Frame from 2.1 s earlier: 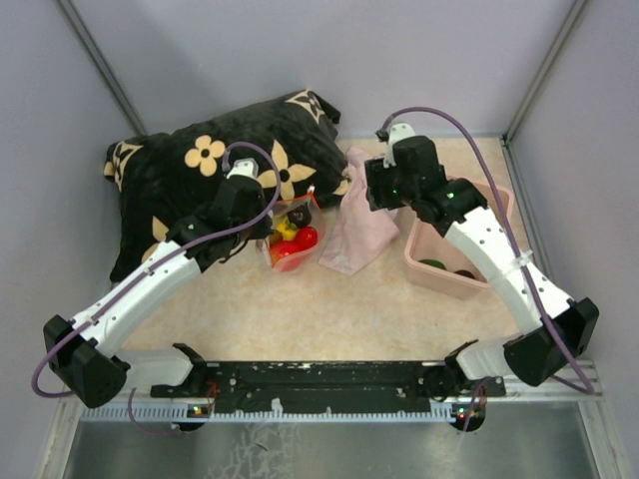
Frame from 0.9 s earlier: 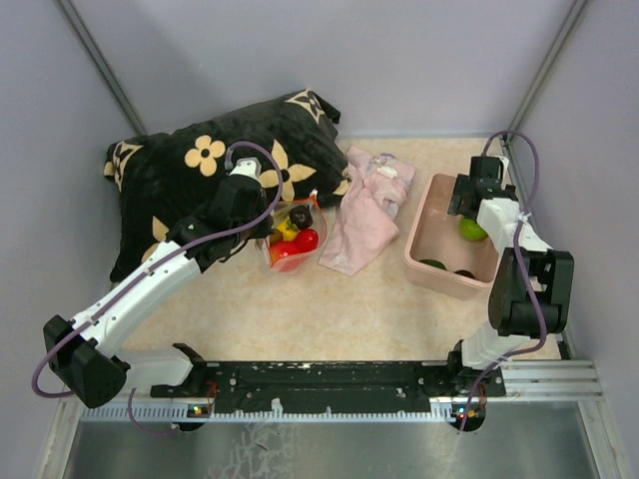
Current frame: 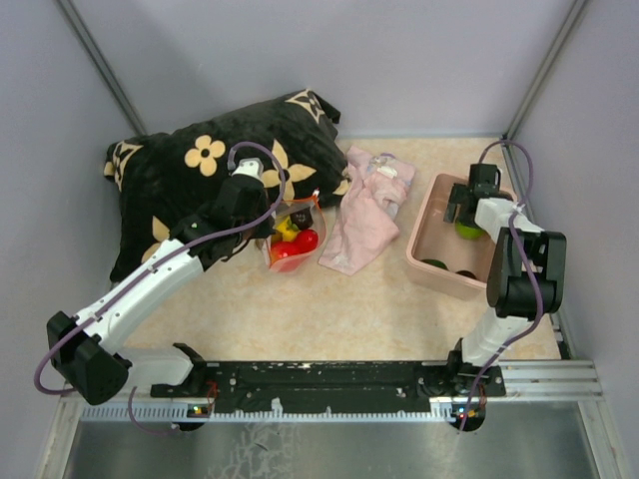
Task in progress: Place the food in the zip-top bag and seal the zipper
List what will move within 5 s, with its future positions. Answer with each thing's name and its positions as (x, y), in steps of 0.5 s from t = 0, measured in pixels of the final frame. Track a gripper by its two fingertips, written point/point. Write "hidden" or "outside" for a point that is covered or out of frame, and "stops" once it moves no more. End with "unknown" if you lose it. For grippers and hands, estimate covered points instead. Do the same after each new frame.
green apple: (469, 226) (467, 224) (466, 203) (428, 204) (355, 205) (315, 214) (300, 221) (302, 227) (308, 236) (310, 241) (312, 234)
robot's right gripper: (455, 221)/(486, 228) (455, 220)/(484, 228) (456, 201)/(485, 211) (411, 201)/(442, 203) (348, 211)/(376, 202) (301, 224)/(323, 209) (290, 237)/(310, 221) (289, 237)/(312, 221) (289, 235)/(315, 217) (314, 219)/(337, 206) (327, 232)/(333, 229)

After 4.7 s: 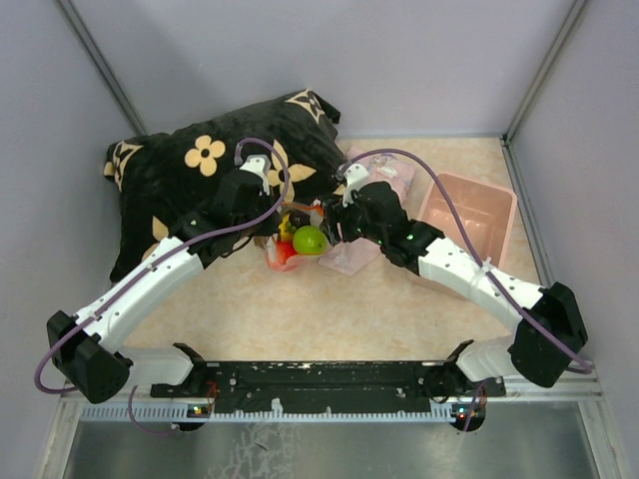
clear zip-top bag with orange zipper: (294, 236) (307, 228) (314, 226) (306, 236) (301, 238) stops
green apple: (310, 242) (314, 228) (310, 221) (295, 229) stops
dark purple plum: hidden hidden (463, 279) hidden hidden (463, 279) (464, 279) (466, 279) (468, 271) (473, 257) (472, 254)
dark green avocado: hidden hidden (431, 269) (431, 269) (431, 269) (431, 269) (431, 269) (431, 269) (435, 265) (442, 256) (443, 254)
pink plastic bin: (460, 237) (460, 237) (460, 237) (460, 237) (460, 237) (460, 237) (460, 237) (460, 237) (463, 232) (469, 224) (469, 223)
red tomato: (282, 254) (308, 252) (321, 253) (301, 260) (291, 260) (285, 260) stops
red pepper: hidden hidden (340, 234) (318, 246) (313, 249) stops
dark wrinkled fruit: (299, 221) hidden hidden (313, 221) (312, 225) stops
robot's right gripper: (321, 226)/(340, 215) (330, 228)/(330, 228) (327, 186)/(327, 186) (336, 213)/(337, 213) (330, 206)/(341, 201) (365, 196)/(392, 190) (418, 225)/(454, 228) (431, 256)/(466, 266) (423, 269)/(456, 279) (425, 257)/(456, 268) (438, 223)/(469, 237)

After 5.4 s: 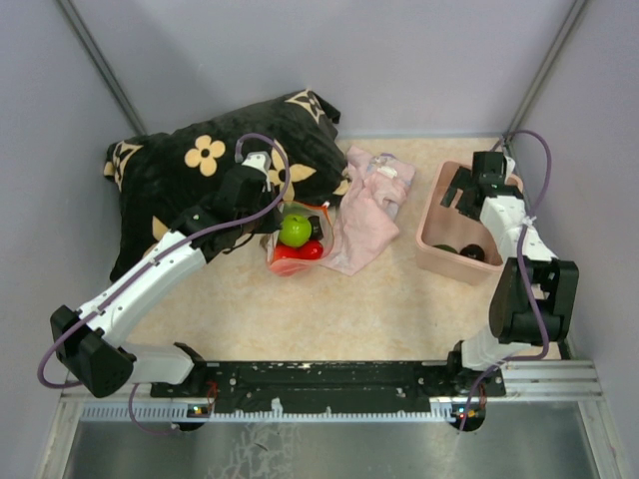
dark purple plum: (472, 254) (471, 253) (461, 245) (461, 244) (461, 245) (456, 245) (444, 243) (440, 233) (459, 230) (478, 227) (481, 226)
robot's right gripper: (451, 206)/(484, 221) (450, 246)/(483, 260) (444, 230)/(474, 244) (453, 205)/(484, 219) (450, 241)/(484, 253) (438, 262)/(467, 272) (423, 245)/(442, 256) (427, 226)/(442, 236) (433, 224)/(453, 237) (446, 218)/(470, 234) (459, 215)/(486, 231)

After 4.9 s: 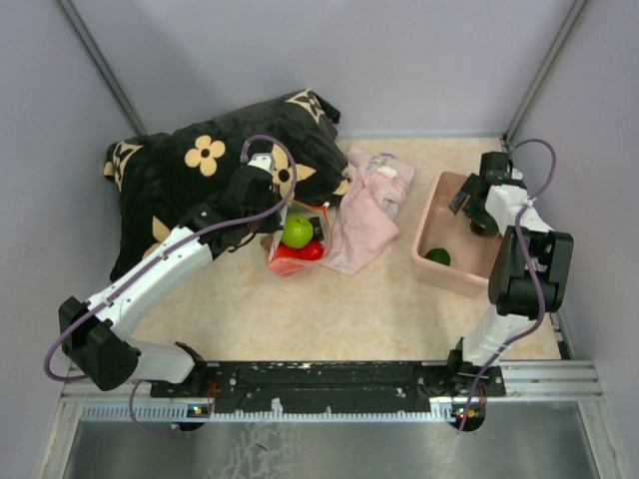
dark purple plum: (481, 226) (481, 229) (475, 223) (473, 221) hidden hidden (377, 191) (325, 209) (312, 232) (314, 250) (312, 254)
robot's right gripper: (458, 214)/(485, 231) (465, 214)/(496, 227) (461, 221)/(488, 232) (463, 223)/(483, 231) (459, 201)/(480, 210) (428, 196)/(451, 201) (356, 203)/(378, 198) (310, 226)/(326, 217) (304, 246)/(321, 235) (306, 249)/(326, 234) (369, 218)/(399, 212)

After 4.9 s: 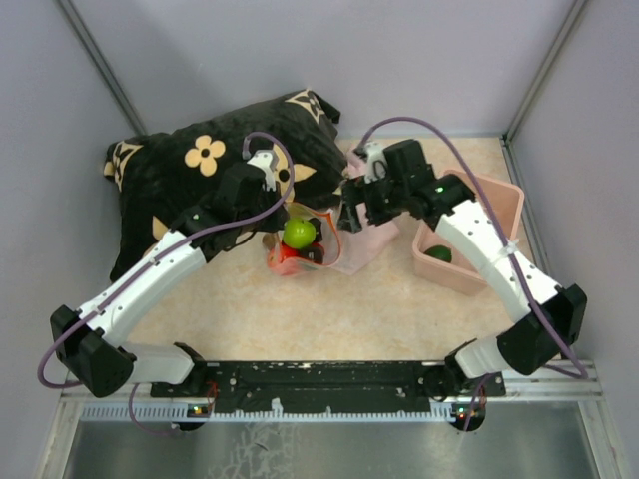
dark green avocado: (436, 256) (434, 257) (417, 263) (394, 253) (392, 246) (398, 249) (400, 248) (404, 250) (409, 247) (397, 216) (354, 212)
pink plastic bin: (467, 233) (464, 234) (438, 241) (415, 242) stops
robot's right gripper: (339, 226)/(365, 215) (400, 244)/(434, 244) (366, 252)/(396, 252) (344, 209)/(373, 215) (387, 225)/(420, 225) (387, 240)/(420, 241) (389, 246)/(418, 255) (392, 246)/(413, 251) (399, 244)/(421, 248) (392, 211)/(416, 214) (338, 210)/(362, 205)

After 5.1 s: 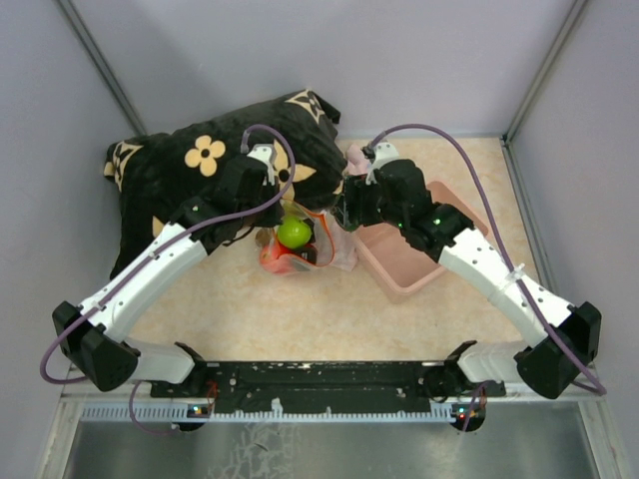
clear zip-top bag with orange zipper: (296, 238) (297, 240) (299, 242) (298, 244) (296, 244) (296, 244) (297, 244) (299, 245) (297, 251) stops
green apple: (294, 233) (295, 233) (296, 232) (296, 232) (296, 235) (295, 237) (292, 237) (290, 238) (291, 245) stops
dark green avocado: (348, 213) (317, 224) (298, 235) (290, 252) (288, 255) (288, 257) (291, 258) (293, 259) (289, 268) stops
red tomato: (276, 258) (279, 260) (282, 262) (281, 262) (280, 262) (282, 264) (288, 270) (293, 275) (291, 279) (289, 278) (286, 277)
robot's left gripper: (283, 211)/(283, 211) (286, 213)/(286, 213) (289, 215)/(289, 215) (285, 218)/(285, 218) (284, 219)/(284, 219) (280, 220)/(280, 220) (273, 226)/(273, 226) (280, 234)/(280, 234) (278, 242)/(278, 242) (279, 245)/(279, 245) (280, 239)/(280, 239)
robot's right gripper: (334, 209)/(357, 204) (298, 227)/(317, 215) (287, 239)/(304, 227) (284, 241)/(308, 225) (317, 240)/(339, 230) (326, 244)/(327, 244) (314, 208)/(314, 208) (308, 220)/(308, 220) (304, 222)/(314, 217) (322, 245)/(343, 235) (323, 250)/(344, 239)

